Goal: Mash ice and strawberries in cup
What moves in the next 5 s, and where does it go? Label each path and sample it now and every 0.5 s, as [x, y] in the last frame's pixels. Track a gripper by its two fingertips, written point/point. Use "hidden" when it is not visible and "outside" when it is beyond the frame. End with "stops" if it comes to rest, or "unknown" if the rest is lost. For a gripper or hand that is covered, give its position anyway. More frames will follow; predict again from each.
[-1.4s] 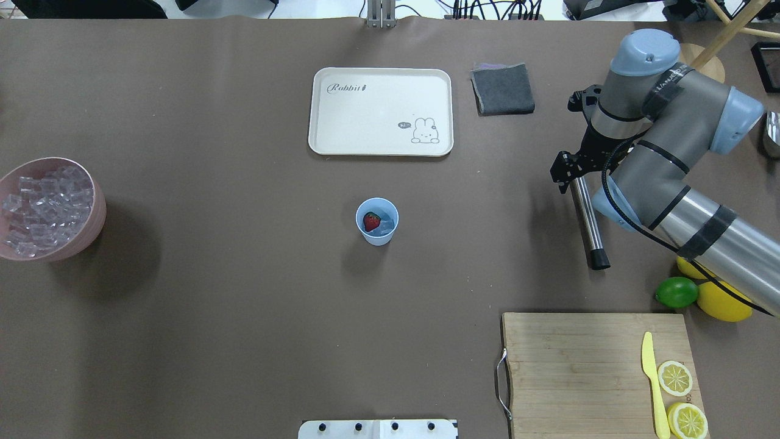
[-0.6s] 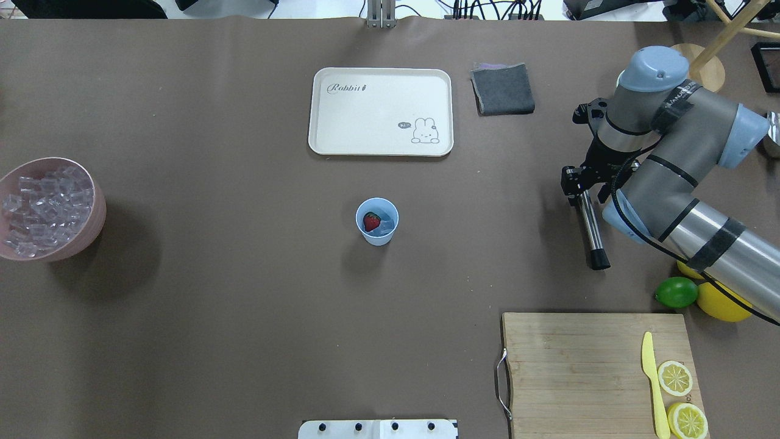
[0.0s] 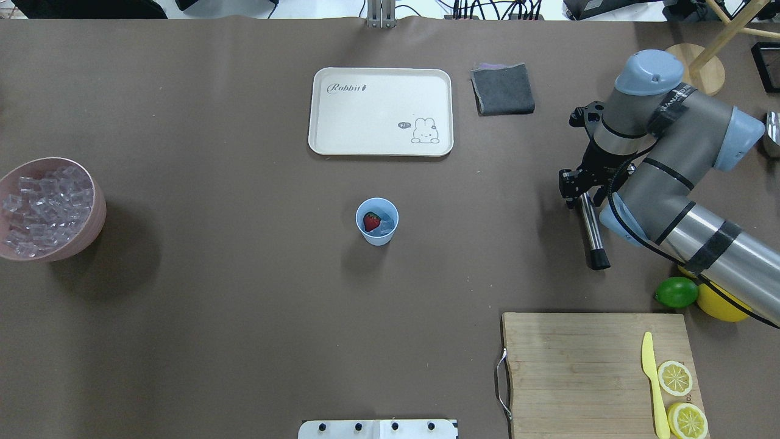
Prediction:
steel muddler with black tip: [589, 221] [566, 205] [544, 189] [521, 174] [469, 176] [417, 179] [401, 177] [384, 175] [378, 184] [374, 189] [359, 172]
robot's right gripper: [568, 207]/[594, 205] [567, 204]/[579, 203] [543, 180]/[555, 178] [502, 161]/[514, 156] [456, 165]/[466, 157] [400, 175]/[409, 163] [360, 173]/[369, 160] [358, 166]/[368, 153] [365, 177]/[374, 164] [361, 185]/[370, 173] [339, 162]/[350, 149]

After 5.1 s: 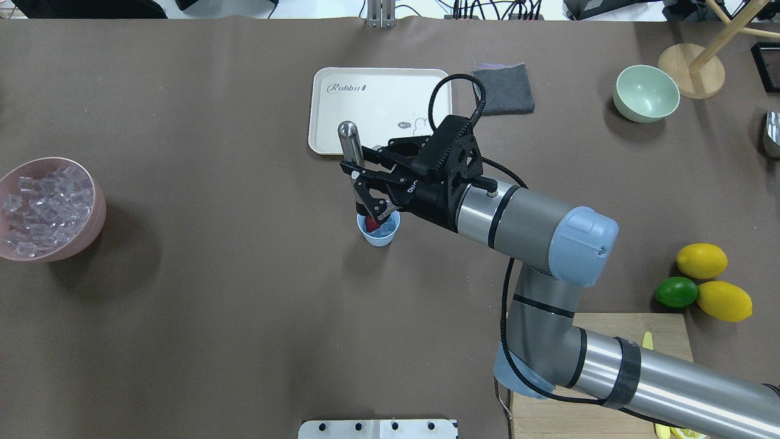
steel muddler with black tip: [356, 168] [360, 173] [365, 178] [397, 184] [454, 192] [523, 202] [578, 213] [611, 223] [617, 223] stops
robot's right gripper: [341, 164]/[352, 151] [364, 184]/[373, 172] [358, 182]/[367, 170] [362, 170]/[374, 161] [435, 172]/[449, 170] [511, 188]/[525, 188] [561, 198]/[574, 197] [595, 210]/[608, 209] [606, 207]/[619, 206] [608, 206]/[621, 206] [600, 204]/[623, 203]

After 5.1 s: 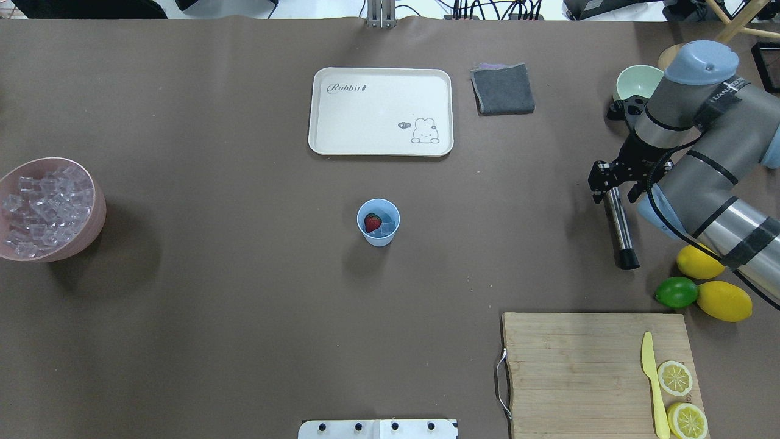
robot's right gripper: [596, 202]/[625, 202] [587, 182]/[630, 181] [611, 134]/[656, 136] [664, 123]/[714, 122] [760, 164]/outside outside outside outside stops

